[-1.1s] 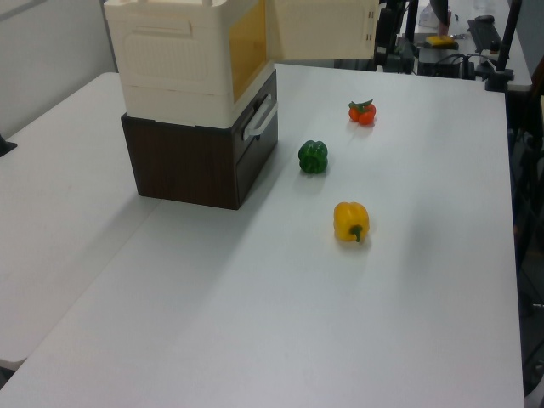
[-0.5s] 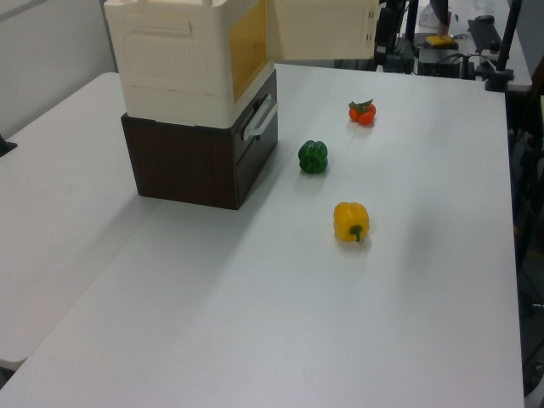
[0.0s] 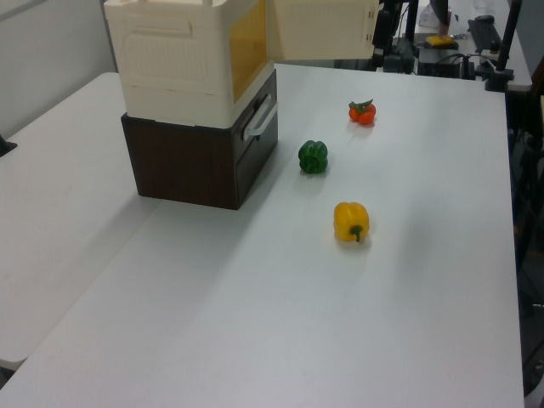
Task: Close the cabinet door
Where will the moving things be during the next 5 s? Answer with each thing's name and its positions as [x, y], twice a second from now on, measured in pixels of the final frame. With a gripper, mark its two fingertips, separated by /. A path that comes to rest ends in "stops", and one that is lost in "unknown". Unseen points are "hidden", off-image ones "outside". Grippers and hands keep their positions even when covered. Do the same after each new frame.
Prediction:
cream cabinet door with orange handle: [323, 25] [323, 25] [323, 25] [323, 25] [323, 25] [323, 27] [320, 32] [312, 39] [284, 47] [251, 53] [249, 52]
black robot gripper: [377, 65]/[378, 63] [379, 65]/[381, 63] [386, 60]/[388, 57] [408, 46]/[410, 44] [381, 35]/[383, 32] [353, 31]/[355, 29] [339, 33]/[341, 31] [325, 40]/[327, 37] [291, 51]/[291, 48] [262, 59]/[260, 56] [255, 57]/[253, 54]

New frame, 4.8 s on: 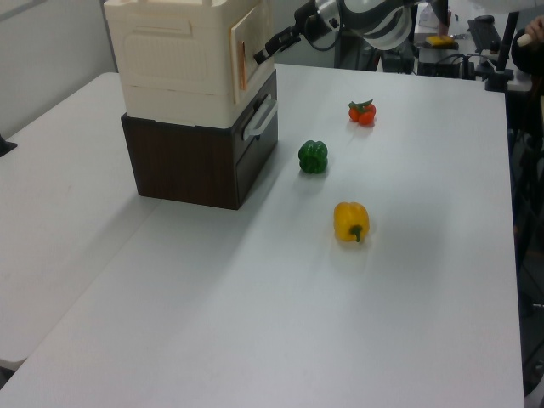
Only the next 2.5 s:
black robot gripper: [258, 61]/[255, 58] [253, 53]/[251, 50] [271, 59]/[268, 56] [336, 71]/[334, 69] [380, 61]/[381, 59] [383, 61]/[385, 59]

